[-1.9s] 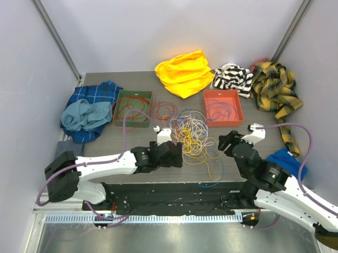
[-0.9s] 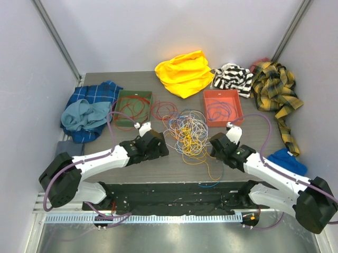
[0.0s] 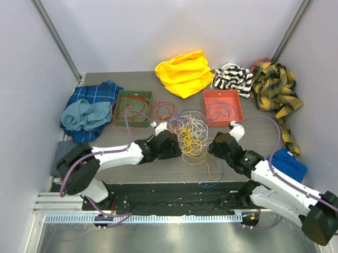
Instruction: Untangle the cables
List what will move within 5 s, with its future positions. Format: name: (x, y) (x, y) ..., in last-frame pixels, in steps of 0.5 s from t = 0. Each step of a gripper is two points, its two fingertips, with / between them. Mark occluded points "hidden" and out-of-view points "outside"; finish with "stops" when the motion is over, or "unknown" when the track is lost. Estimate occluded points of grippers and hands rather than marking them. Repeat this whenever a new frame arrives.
blue cable: (207, 159) (207, 159) (207, 159) (191, 151) (170, 80) (182, 60) (189, 59) (195, 57) (209, 49) (215, 42) (216, 40)
robot's left gripper: (169, 154)/(180, 151) (172, 148)/(178, 146) (177, 147)/(177, 147) (165, 128)/(165, 128) (153, 72)/(154, 72) (174, 58)/(174, 58) (178, 64)/(179, 64) (186, 54)/(187, 54) (204, 39)/(204, 39) (209, 27)/(209, 27) (210, 21)/(210, 21)
robot's right gripper: (211, 146)/(219, 149) (211, 145)/(220, 148) (211, 145)/(220, 148) (211, 145)/(219, 148) (201, 143)/(209, 145) (186, 125)/(199, 123) (181, 110)/(196, 108) (204, 111)/(218, 113) (226, 122)/(237, 126) (230, 123)/(243, 127) (235, 123)/(247, 128)

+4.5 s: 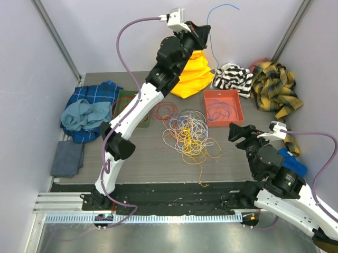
blue cable: (216, 41) (216, 41) (222, 50) (223, 50) (224, 57) (220, 108) (223, 110) stops
robot's left gripper: (209, 26)/(209, 26) (211, 22)/(211, 22) (216, 35)/(216, 35) (218, 34)/(218, 34) (219, 40)/(220, 40) (216, 86)/(216, 86) (211, 104)/(219, 105) (184, 92)/(203, 92) (178, 108)/(193, 104) (185, 111)/(196, 105) (189, 111)/(194, 109)
robot's right gripper: (231, 123)/(243, 127) (235, 124)/(247, 128) (232, 125)/(245, 130) (232, 126)/(245, 130) (234, 126)/(247, 130) (236, 126)/(249, 131) (241, 124)/(254, 129) (238, 124)/(251, 129) (227, 128)/(240, 132) (225, 129)/(238, 133) (224, 129)/(237, 133)

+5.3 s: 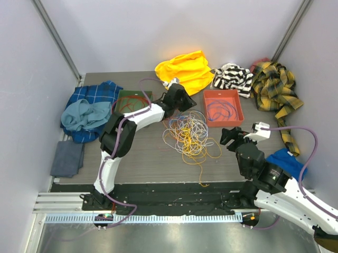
blue cable: (184, 115) (184, 114) (180, 47) (180, 71) (209, 95) (218, 105) (220, 108) stops
robot's left gripper: (194, 105)/(195, 104) (195, 100)/(195, 99) (180, 25)/(181, 25) (185, 45)/(185, 44) (208, 64)/(209, 64) (220, 73)/(221, 73) (227, 85)/(227, 85) (229, 85)/(229, 85) (218, 105)/(231, 102) (186, 93)/(203, 90) (151, 121)/(167, 117)
robot's right gripper: (224, 129)/(237, 133) (224, 129)/(238, 133) (217, 129)/(229, 131) (212, 123)/(224, 125) (240, 123)/(252, 127) (245, 125)/(257, 130) (243, 128)/(255, 132) (241, 129)/(253, 134) (241, 129)/(253, 134) (240, 130)/(252, 135) (224, 133)/(237, 137)

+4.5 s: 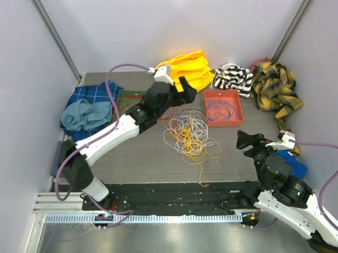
blue cable: (179, 119) (179, 119) (179, 119) (179, 119) (179, 119) (175, 117) (166, 111) (175, 107) (178, 112) (199, 108) (220, 106)
dark brown cable: hidden hidden hidden hidden hidden hidden (171, 119) (156, 140) (152, 152) stops
robot's left gripper: (178, 94)/(195, 90) (151, 121)/(166, 116) (163, 114)/(170, 113) (165, 114)/(172, 113) (168, 116)/(170, 116) (163, 111)/(163, 111) (149, 99)/(150, 99) (152, 67)/(152, 67) (176, 104)/(176, 104) (193, 90)/(194, 91) (221, 70)/(221, 70)
robot's right gripper: (239, 131)/(251, 135) (222, 133)/(235, 136) (217, 132)/(230, 135) (217, 131)/(230, 134) (217, 131)/(230, 134) (216, 132)/(229, 134) (203, 134)/(215, 135) (204, 129)/(216, 131) (210, 131)/(221, 133) (219, 131)/(231, 134) (238, 128)/(249, 132)

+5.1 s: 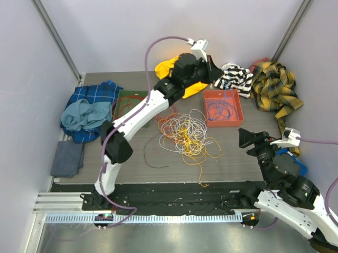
robot's left gripper: (223, 73)/(223, 73) (221, 88)/(223, 88) (203, 93)/(220, 95) (167, 133)/(185, 133) (141, 142)/(159, 139) (129, 141)/(148, 138) (144, 133)/(161, 130) (162, 108)/(175, 103) (157, 106)/(167, 100) (160, 101)/(160, 100) (163, 95)/(163, 95)
robot's right gripper: (240, 128)/(251, 132) (244, 129)/(257, 133) (242, 129)/(255, 134) (226, 133)/(238, 136) (210, 137)/(223, 139) (203, 135)/(215, 135) (198, 134)/(210, 134) (200, 131)/(213, 132) (201, 131)/(214, 132) (202, 133)/(215, 134) (203, 134)/(215, 134)

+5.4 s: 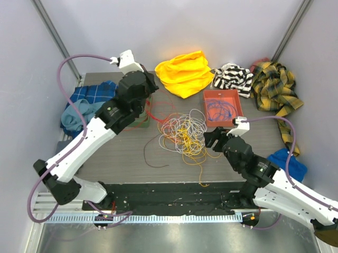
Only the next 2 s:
red cable: (159, 109) (146, 109) (136, 110) stops
robot's left gripper: (152, 75)/(152, 75) (132, 73)/(133, 72) (124, 83)/(124, 83) (124, 93)/(138, 88) (118, 113)/(137, 106)

